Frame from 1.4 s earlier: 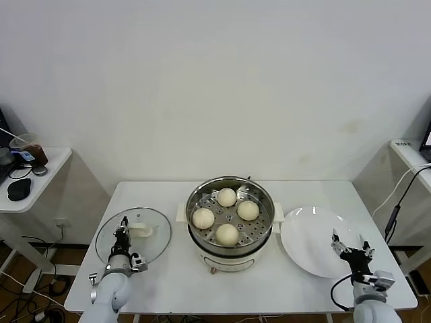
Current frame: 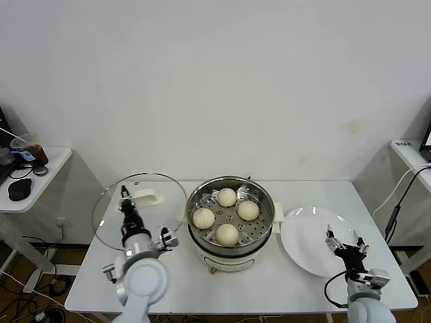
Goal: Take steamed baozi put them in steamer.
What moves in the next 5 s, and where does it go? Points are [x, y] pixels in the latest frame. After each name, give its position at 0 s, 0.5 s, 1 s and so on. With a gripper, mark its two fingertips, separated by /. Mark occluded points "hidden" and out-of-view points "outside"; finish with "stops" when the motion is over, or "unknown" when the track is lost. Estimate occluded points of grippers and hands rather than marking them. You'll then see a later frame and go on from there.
glass lid with white handle: [139, 212] [193, 202] [227, 201] [232, 206] [230, 209] stops
robot's left gripper: [123, 186]/[124, 188] [177, 176]/[177, 178] [221, 170]/[222, 173] [224, 179]/[225, 181] [223, 182]/[223, 184] [222, 183]/[222, 185] [223, 184]/[223, 186] [225, 186]/[225, 189] [226, 184]/[227, 197] [215, 187]/[219, 207] [158, 179]/[177, 198]
robot's right gripper: [358, 230]/[333, 224] [355, 235]/[330, 228] [357, 237]/[332, 230] [358, 237]/[333, 230] [357, 238]/[332, 231] [357, 239]/[332, 232] [356, 239]/[331, 232] [356, 240]/[331, 233] [356, 240]/[331, 233] [359, 241]/[333, 234] [346, 233]/[320, 230]

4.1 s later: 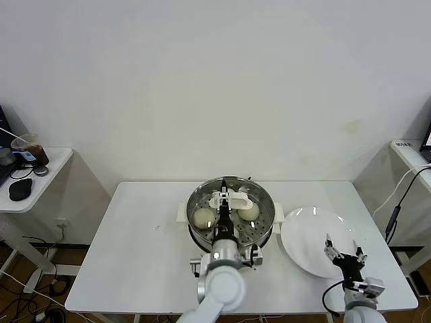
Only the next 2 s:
robot's left gripper: [226, 184]/[227, 200] [209, 186]/[214, 206] [148, 183]/[169, 201] [130, 227]/[159, 238] [123, 238]/[153, 245]
robot's right gripper: [357, 240]/[332, 233] [358, 241]/[332, 234] [340, 234]/[314, 232] [329, 244]/[303, 243] [335, 248]/[307, 248]

